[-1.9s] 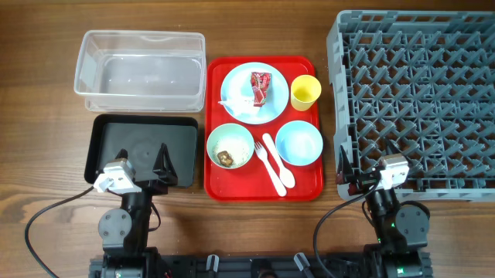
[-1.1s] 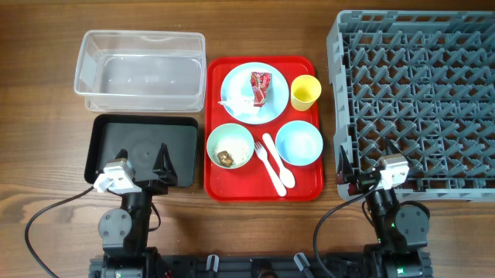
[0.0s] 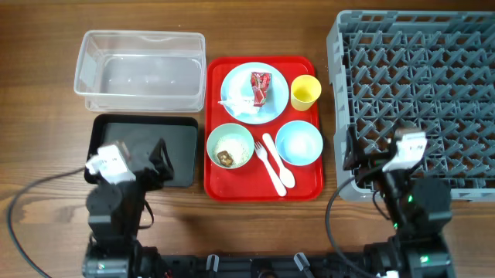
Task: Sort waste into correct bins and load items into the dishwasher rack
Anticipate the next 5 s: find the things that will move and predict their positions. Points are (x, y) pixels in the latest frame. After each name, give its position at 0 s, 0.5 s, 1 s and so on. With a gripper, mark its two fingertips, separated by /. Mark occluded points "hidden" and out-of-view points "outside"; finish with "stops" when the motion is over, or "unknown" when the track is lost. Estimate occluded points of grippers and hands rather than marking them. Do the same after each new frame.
crumpled white napkin: (241, 103) (241, 103) (241, 103) (241, 103) hidden hidden hidden (174, 77) stops
robot's left gripper: (124, 149)/(161, 140) (128, 135)/(166, 122) (182, 62)/(221, 60) (228, 87)/(262, 96) (230, 101)/(248, 106) (238, 107)/(238, 107) (182, 44)/(184, 44) (201, 49)/(238, 48) (251, 88)/(284, 80) (252, 97)/(283, 91) (260, 100)/(271, 99)

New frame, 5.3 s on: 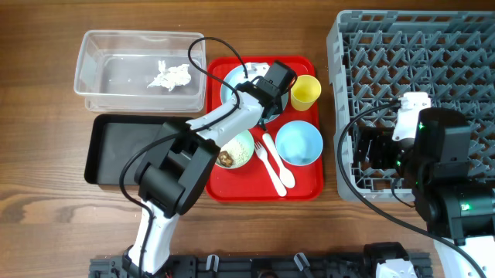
green bowl: (230, 146) (230, 146) (230, 146) (230, 146) (230, 146) (230, 145) (229, 143) (228, 141) (197, 141) (166, 140) (156, 132)
brown food scrap: (225, 158) (225, 158) (225, 158) (225, 158) (225, 158) (225, 157) (224, 156) (223, 154) (189, 153) (157, 155) (142, 169)
white rice: (231, 150) (231, 150) (231, 150) (231, 150) (231, 150) (231, 149) (230, 148) (230, 147) (194, 146) (159, 146) (147, 154)
robot's left gripper: (263, 103)/(263, 103) (164, 56)/(164, 56) (141, 79)/(159, 61) (237, 111)/(268, 109) (245, 141)/(262, 141) (250, 143)/(256, 144) (252, 146)/(254, 147) (251, 145)/(251, 145) (211, 121)/(211, 121) (166, 130)/(166, 130) (148, 123)/(148, 123)

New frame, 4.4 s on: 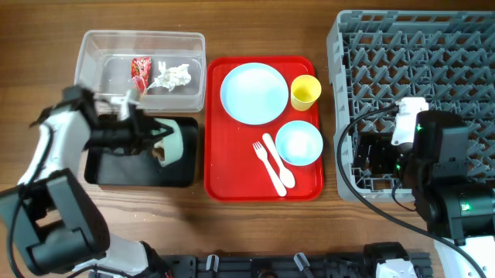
green bowl: (168, 141) (157, 133) (157, 125) (190, 128) (213, 132) (222, 134) (231, 137) stops
brown food scrap: (159, 153) (144, 167) (135, 176) (135, 176) (135, 176) hidden hidden hidden (135, 176) (135, 176) hidden
white rice: (160, 145) (149, 153) (142, 158) stops
yellow cup: (306, 92) (306, 92) (306, 92) (306, 92) (306, 92) (306, 92) (306, 92) (306, 92) (306, 92) (301, 91) (286, 57)
robot's left gripper: (172, 130)/(172, 130) (149, 124)/(149, 124) (144, 116)/(144, 116) (164, 123)/(164, 123) (250, 129)/(250, 129) (249, 139)/(257, 142) (254, 69)/(279, 74) (277, 52)/(302, 54) (291, 83)/(308, 85) (291, 93)/(291, 93) (270, 54)/(270, 54)
robot's right gripper: (354, 136)/(399, 135) (354, 136)/(399, 135) (354, 137)/(399, 136) (354, 138)/(399, 137) (354, 138)/(399, 137) (354, 138)/(399, 137) (365, 130)/(411, 135) (367, 128)/(412, 137) (366, 129)/(411, 138) (365, 132)/(411, 141) (312, 110)/(346, 101)

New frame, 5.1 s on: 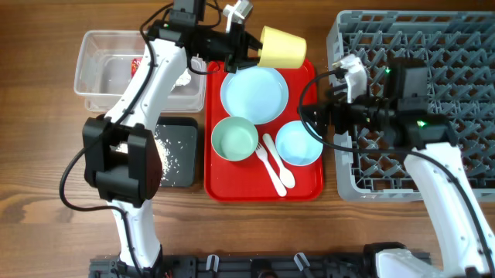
yellow cup: (282, 49) (295, 57) (295, 57) (297, 58) (294, 59) (311, 75) (423, 82) (462, 103) (476, 129) (487, 150) (487, 150)
robot's left gripper: (275, 57)/(275, 56) (289, 65)/(289, 65) (289, 66)/(289, 66) (289, 66)/(289, 66) (292, 68)/(292, 68) (249, 76)/(266, 70) (190, 59)/(218, 53) (188, 58)/(217, 52) (188, 59)/(217, 53) (186, 60)/(219, 53) (176, 77)/(216, 70)
robot's right gripper: (298, 109)/(324, 92) (288, 85)/(303, 52) (295, 76)/(307, 48) (295, 78)/(307, 50) (297, 76)/(305, 55) (307, 80)/(324, 72) (423, 78)/(452, 86) outside outside (492, 127)/outside (367, 72)/(398, 72)

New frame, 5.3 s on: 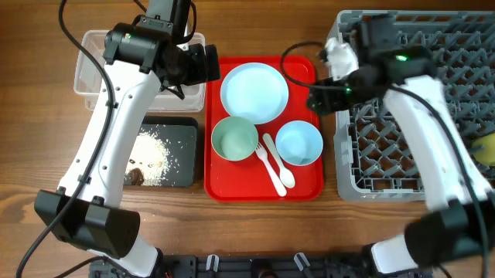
light blue bowl: (299, 143) (298, 140) (296, 137) (342, 70) (460, 17) hidden hidden (467, 73) hidden (460, 74) (460, 74)
robot's left gripper: (175, 78)/(216, 71) (175, 78)/(216, 71) (175, 79)/(216, 71) (174, 79)/(216, 71) (175, 77)/(216, 70) (175, 77)/(216, 69) (175, 75)/(216, 68) (175, 75)/(216, 68) (173, 78)/(214, 70) (140, 85)/(179, 69) (140, 85)/(179, 69)
robot's right gripper: (307, 106)/(334, 99) (304, 132)/(328, 129) (315, 136)/(317, 135) (353, 79)/(353, 79) outside outside outside (455, 64)/(479, 63) (382, 20)/(414, 17) (286, 68)/(304, 67) (277, 93)/(289, 94)

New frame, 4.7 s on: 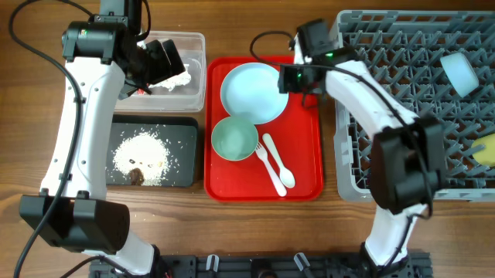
green bowl: (234, 138) (234, 138) (234, 138) (234, 138) (234, 138) (234, 138) (234, 138) (234, 138) (234, 138) (237, 135) (262, 93)
light blue plate: (254, 93) (272, 84) (338, 47) (403, 11) (437, 20) (430, 45) (426, 43) stops
robot's right gripper: (279, 85)/(296, 86) (281, 97)/(288, 98) (309, 62)/(309, 62) outside (482, 10)/(483, 10) (459, 30)/(460, 30) (412, 40)/(442, 33) (290, 95)/(310, 88) (247, 130)/(264, 125) (253, 129)/(262, 128) (268, 114)/(268, 114)

